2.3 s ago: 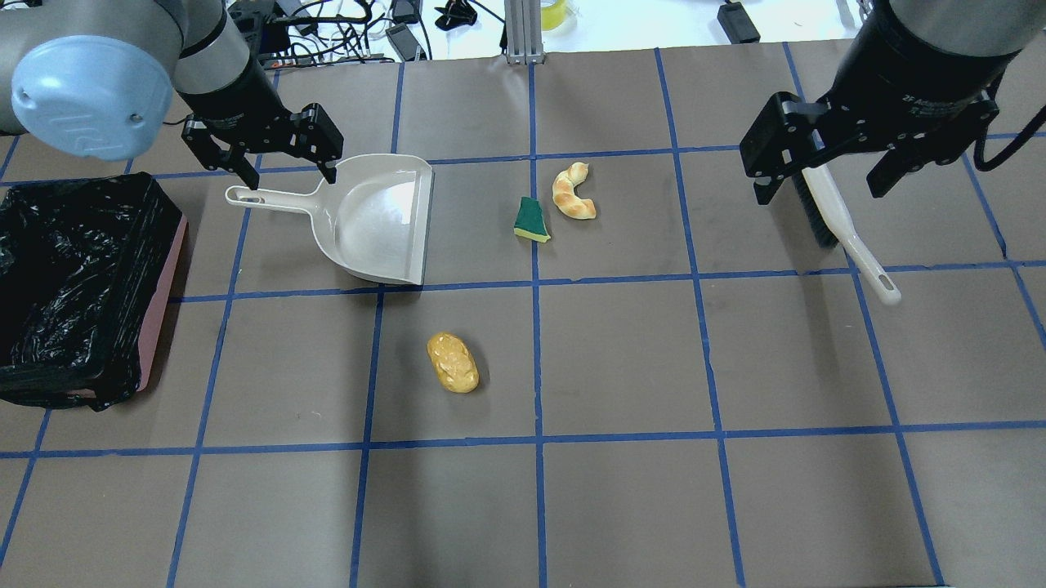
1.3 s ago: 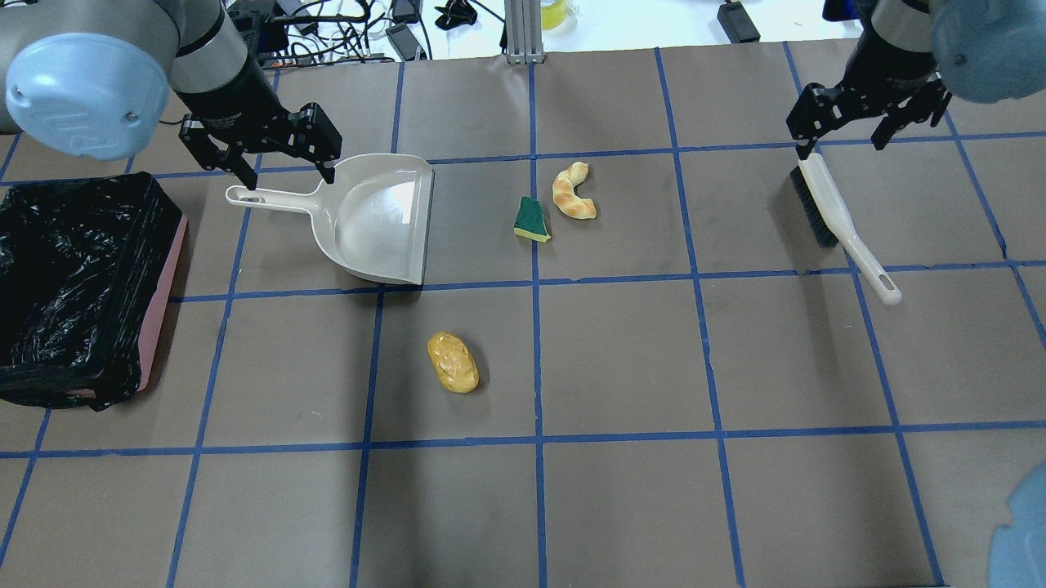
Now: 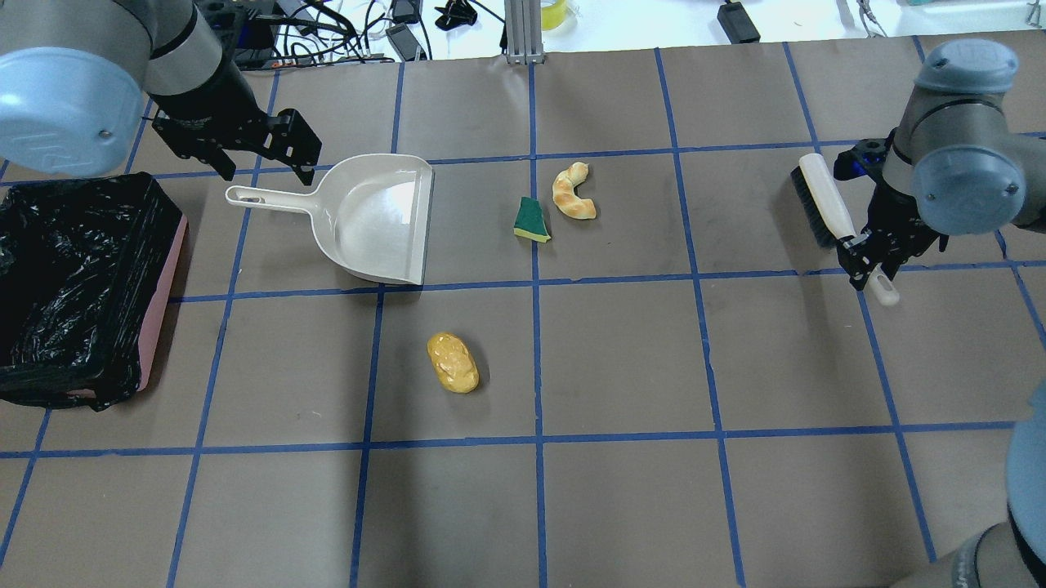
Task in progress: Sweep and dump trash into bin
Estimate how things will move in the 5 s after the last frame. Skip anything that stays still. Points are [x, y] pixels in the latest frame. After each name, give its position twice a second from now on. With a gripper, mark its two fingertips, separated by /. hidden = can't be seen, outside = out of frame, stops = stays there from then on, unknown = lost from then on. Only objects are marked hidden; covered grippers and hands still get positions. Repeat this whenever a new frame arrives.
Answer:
white hand brush with black bristles: [842, 222] [795, 206] [748, 190] [677, 200] [606, 210] [538, 239] [468, 268] [422, 270] [380, 261] [371, 235] [396, 240]
green and yellow sponge: [531, 220] [531, 220] [531, 220] [531, 220] [531, 220] [491, 242] [441, 268] hidden hidden [379, 305] [377, 307]
yellow potato: [453, 363] [453, 363] [453, 363] [453, 363] [453, 363] [453, 363] [451, 363] [421, 368] [400, 371] stops
robot's left gripper: [235, 177]/[307, 181] [224, 155]/[277, 180] [212, 136]/[240, 178] [225, 149]/[228, 195] [251, 176]/[244, 220] [266, 188]/[261, 229] [269, 202]/[267, 219] [269, 201]/[268, 217] [269, 200]/[267, 217] [266, 197]/[264, 213] [263, 194]/[259, 211]
robot's right gripper: [855, 286]/[885, 277] [865, 274]/[883, 270] [764, 252]/[782, 248] [673, 248]/[690, 243] [607, 266]/[624, 260] [551, 292]/[568, 288] [480, 324]/[497, 322] [416, 335]/[434, 336] [362, 315]/[380, 318] [338, 294]/[356, 299] [398, 281]/[418, 284]

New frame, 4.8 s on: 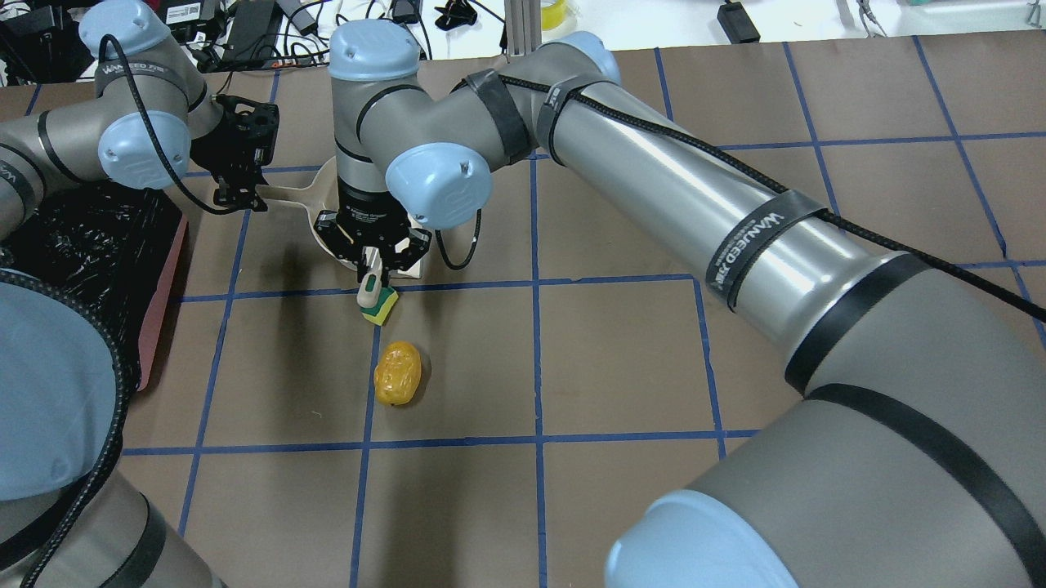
beige dustpan: [351, 211] [333, 222] [314, 234] [305, 245] [307, 255] [309, 265] [310, 271] [308, 272] [303, 276] [273, 295] [256, 318]
white hand brush with black bristles: [379, 220] [422, 270] [464, 320] [469, 352] [429, 364] [389, 376] [353, 369] [333, 330] [328, 303] [371, 307] [388, 341]
croissant: hidden hidden hidden [294, 258] hidden hidden hidden hidden hidden hidden [243, 331]
green and yellow sponge: [379, 305] [373, 310] [368, 314] [364, 317] hidden hidden hidden hidden hidden hidden [275, 310]
yellow potato: [397, 372] [397, 372] [397, 372] [397, 372] hidden hidden [325, 395] stops
robot's left gripper: [264, 195]/[261, 211] [248, 194]/[243, 211] [215, 197]/[208, 214] [214, 229]/[206, 246] [214, 242]/[206, 260] [218, 249]/[209, 267] [218, 249]/[210, 266] [218, 248]/[210, 265] [214, 242]/[206, 260] [186, 245]/[176, 263] [169, 285]/[158, 303]
robot's right gripper: [363, 281]/[382, 285] [458, 299]/[480, 300] [506, 359]/[527, 359] [452, 448]/[473, 451] [399, 506]/[417, 514] [360, 472]/[378, 479] [323, 413]/[340, 420] [301, 373]/[318, 380] [297, 346]/[314, 352] [340, 349]/[359, 353] [376, 386]/[395, 389]

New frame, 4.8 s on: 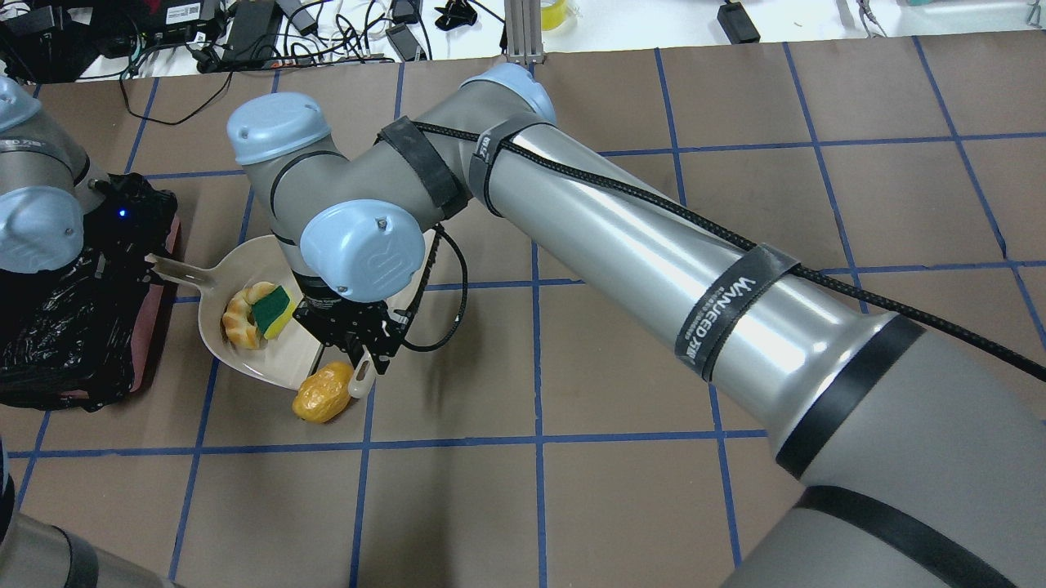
beige dustpan: [255, 307] [257, 335] [259, 356] [260, 359] [260, 359] [262, 357] [273, 343] [250, 307] [196, 256] [133, 213] [51, 222]
white hand brush with black bristles: [397, 310] [375, 387] [348, 438] [308, 421] [270, 399] [273, 366] [405, 280] [582, 207] [765, 184] [828, 198] [843, 213]
croissant: [245, 317] [239, 352] [235, 376] hidden hidden hidden [265, 351] [238, 327] [190, 284] [133, 249] [41, 257]
green and yellow sponge: [275, 310] hidden hidden hidden hidden hidden [288, 340] [261, 311] [210, 262] [147, 218] [55, 224]
yellow potato: [324, 392] hidden hidden hidden hidden [295, 404] [302, 383] [277, 344] [226, 292] [165, 238] [77, 240]
robot's left gripper: [170, 268]/[160, 286] [163, 309]/[153, 328] [159, 330]/[148, 350] [159, 331]/[149, 351] [159, 329]/[149, 349] [162, 326]/[152, 346] [177, 325]/[169, 346] [155, 304]/[149, 325] [94, 273]/[90, 294] [44, 267]/[43, 287] outside
robot's right gripper: [363, 367]/[382, 370] [364, 432]/[384, 437] [312, 483]/[331, 489] [274, 461]/[293, 467] [235, 437]/[254, 443] [214, 418]/[234, 425] [332, 360]/[352, 365] [570, 271]/[591, 272] [781, 245]/[802, 244] [850, 260]/[869, 259] [860, 274]/[880, 272]

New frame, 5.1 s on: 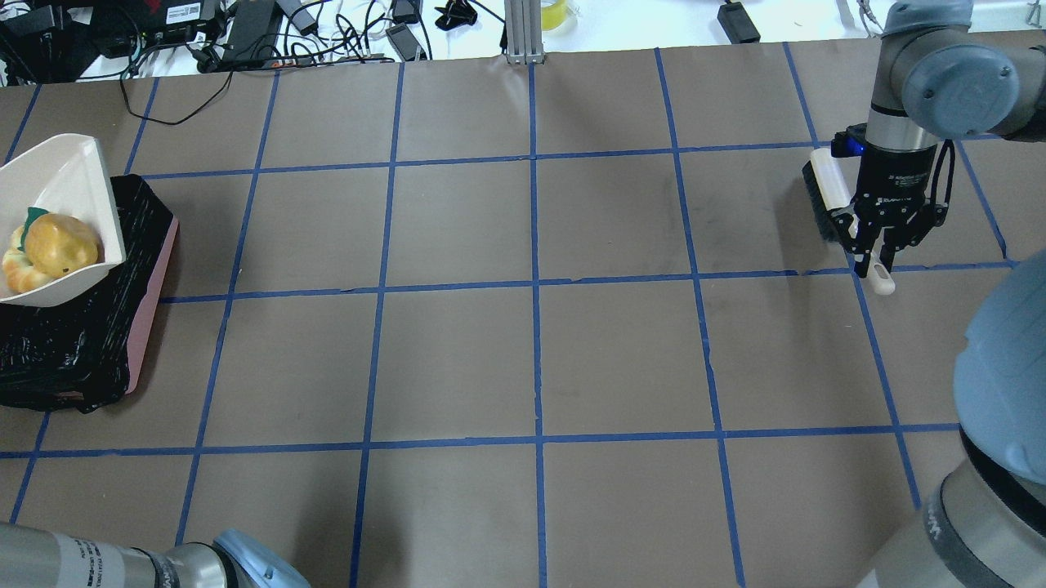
beige dustpan: [36, 227] [8, 265] [5, 278] [7, 272] [11, 257] [34, 243] [149, 209] [287, 175] [363, 179] [394, 181] [398, 181]
green and yellow sponge: [38, 229] hidden hidden hidden [98, 269] hidden [96, 271] stops
yellow potato: [60, 245] hidden hidden [13, 317] [66, 325] hidden hidden hidden hidden hidden hidden
robot's left gripper: outside outside outside outside outside outside [16, 184]/[8, 206] [187, 173]/[184, 192] [273, 179]/[272, 195] [307, 181]/[307, 197] [316, 183]/[316, 199]
robot's right gripper: [862, 275]/[881, 273] [863, 278]/[882, 276] [854, 273]/[892, 268] [857, 232]/[926, 223] [877, 176]/[957, 167] [810, 148]/[897, 139] [723, 172]/[815, 164] [719, 158]/[813, 148] stops

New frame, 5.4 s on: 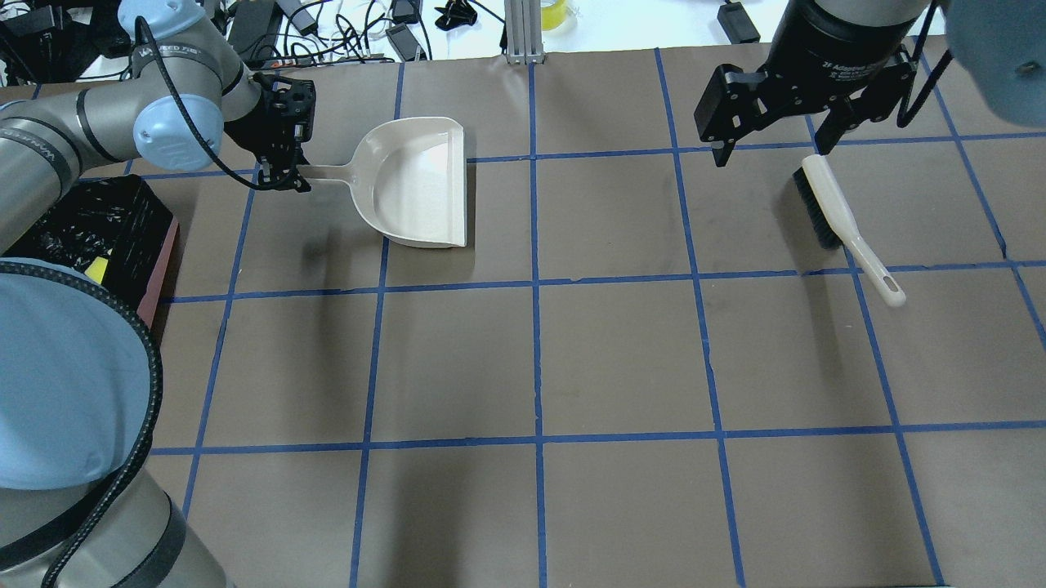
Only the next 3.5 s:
beige dustpan: [395, 181] [375, 207] [366, 217] stops
robot's left gripper: [306, 175]/[304, 192] [284, 190]/[280, 207] [281, 193]/[275, 215] [268, 157]/[264, 205] [264, 125]/[281, 169] [229, 118]/[269, 150] [206, 136]/[264, 148] [193, 157]/[262, 153]

